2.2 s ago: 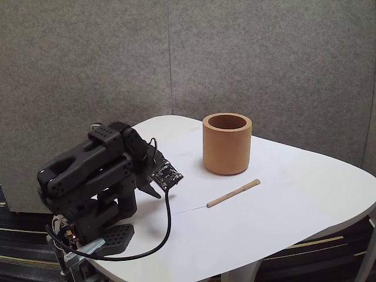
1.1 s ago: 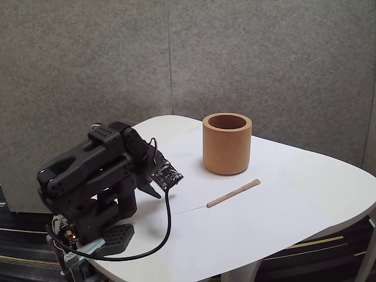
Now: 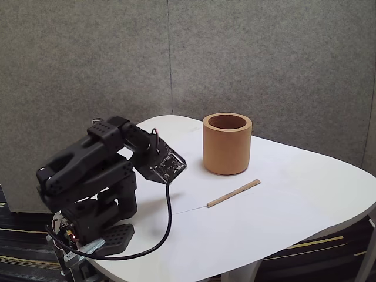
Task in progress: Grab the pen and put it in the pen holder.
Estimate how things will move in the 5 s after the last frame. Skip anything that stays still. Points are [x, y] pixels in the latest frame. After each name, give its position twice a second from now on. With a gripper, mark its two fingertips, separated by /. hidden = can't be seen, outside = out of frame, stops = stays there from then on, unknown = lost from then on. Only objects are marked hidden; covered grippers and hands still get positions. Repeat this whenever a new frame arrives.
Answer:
light brown pen: [234, 193] [234, 193] [234, 193] [234, 193] [234, 193] [234, 193] [233, 193] [232, 189] [249, 167] [253, 132] [240, 95]
gripper: [170, 188]/[182, 189] [195, 141]/[207, 142] [236, 131]/[244, 137] [235, 170]/[238, 179] [225, 196]/[226, 204] [224, 202]/[225, 210] [225, 201]/[225, 201] [225, 202]/[225, 202] [249, 182]/[249, 182] [258, 129]/[258, 129] [244, 99]/[244, 99]

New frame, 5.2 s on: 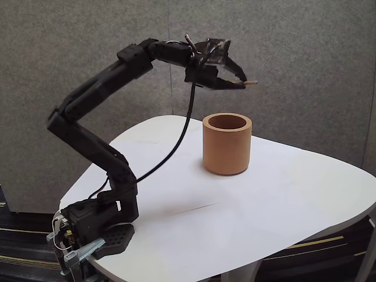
light brown pen: [235, 83] [233, 83] [227, 88] [230, 122] [226, 127] [234, 130] stops
gripper: [243, 84]/[243, 84] [233, 41]/[233, 41] [228, 76]/[228, 76] [234, 116]/[234, 116] [230, 116]/[230, 115] [231, 116]/[235, 104] [239, 48]/[239, 36] [209, 34]/[214, 23] [176, 149]/[188, 146] [159, 202]/[171, 204] [160, 201]/[172, 202]

